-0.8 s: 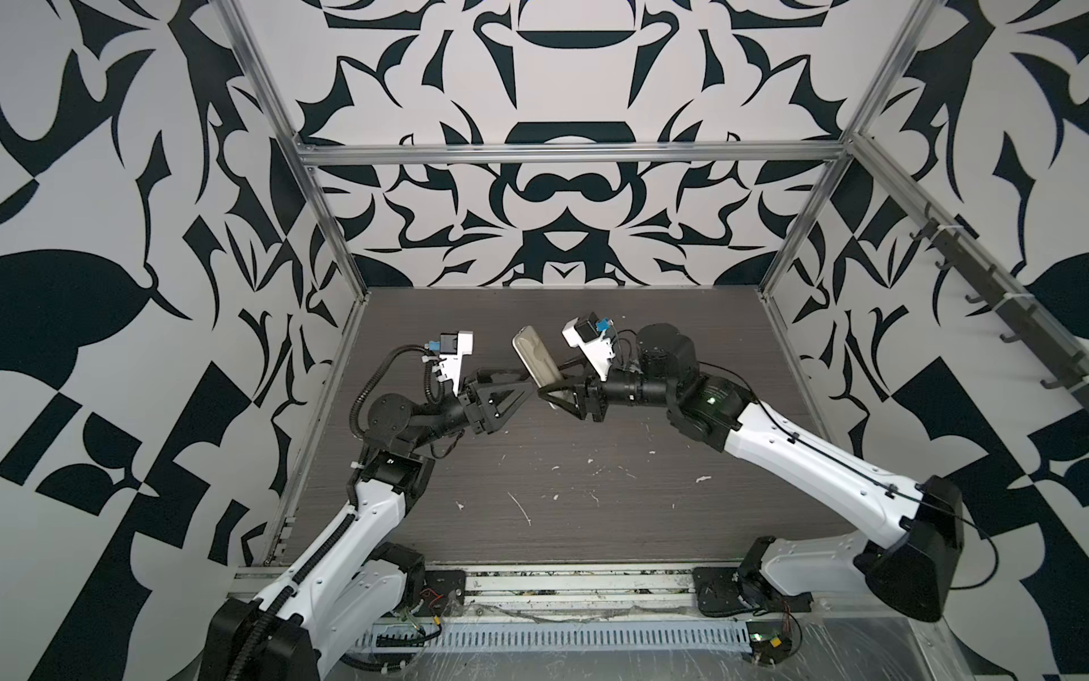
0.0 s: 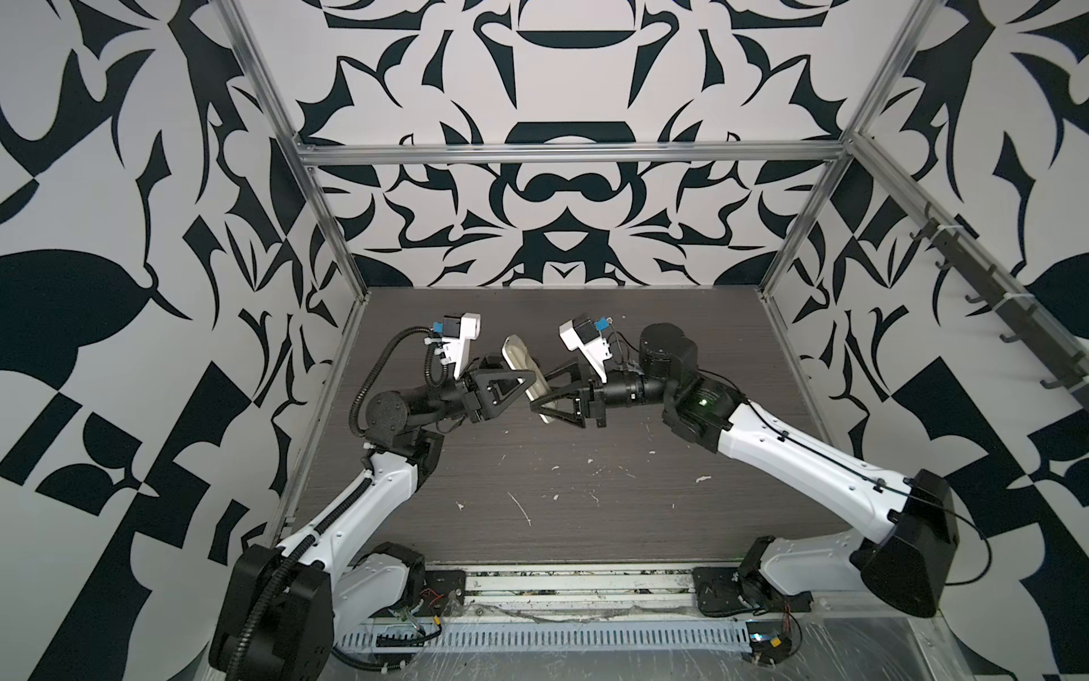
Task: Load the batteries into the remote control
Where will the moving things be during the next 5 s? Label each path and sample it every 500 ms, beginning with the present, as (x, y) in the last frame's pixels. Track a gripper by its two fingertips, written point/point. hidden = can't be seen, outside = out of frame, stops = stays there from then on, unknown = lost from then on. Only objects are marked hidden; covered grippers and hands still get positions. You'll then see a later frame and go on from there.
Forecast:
white remote control: (529, 378) (528, 378) (528, 369) (507, 391) (497, 413) (501, 433) (507, 444) stops
robot's left gripper: (539, 363)/(535, 376) (538, 363)/(535, 376) (532, 359)/(536, 368) (503, 366)/(521, 365) (487, 408)/(509, 404) (495, 429)/(518, 427) (499, 438)/(521, 437) stops
robot's right gripper: (531, 406)/(532, 388) (531, 405)/(532, 388) (533, 412)/(540, 378) (558, 400)/(580, 370) (572, 399)/(605, 375) (584, 406)/(619, 385) stops

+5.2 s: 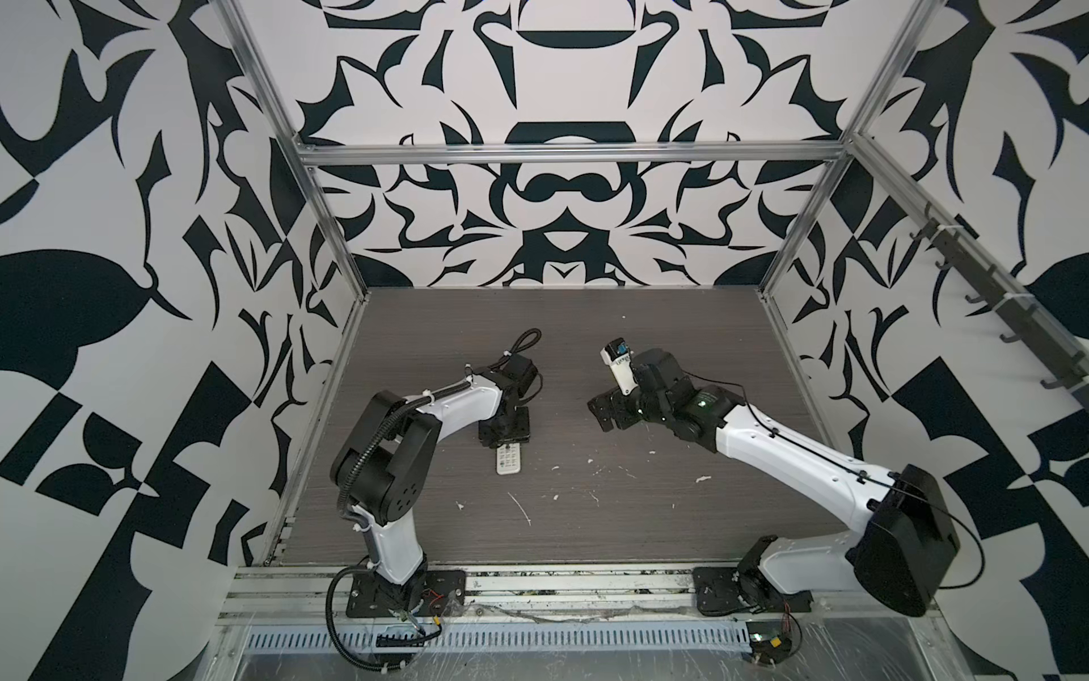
robot's left gripper: (499, 441)/(521, 439) (498, 441)/(522, 438) (493, 439)/(531, 435) (486, 429)/(528, 423) (408, 389)/(453, 376) (384, 399)/(428, 389) (389, 392)/(432, 383) stops
robot's right gripper: (590, 405)/(627, 386) (591, 404)/(627, 385) (592, 403)/(629, 384) (624, 395)/(665, 383) (693, 398)/(742, 402) (700, 398)/(748, 401) (690, 392)/(735, 394) stops

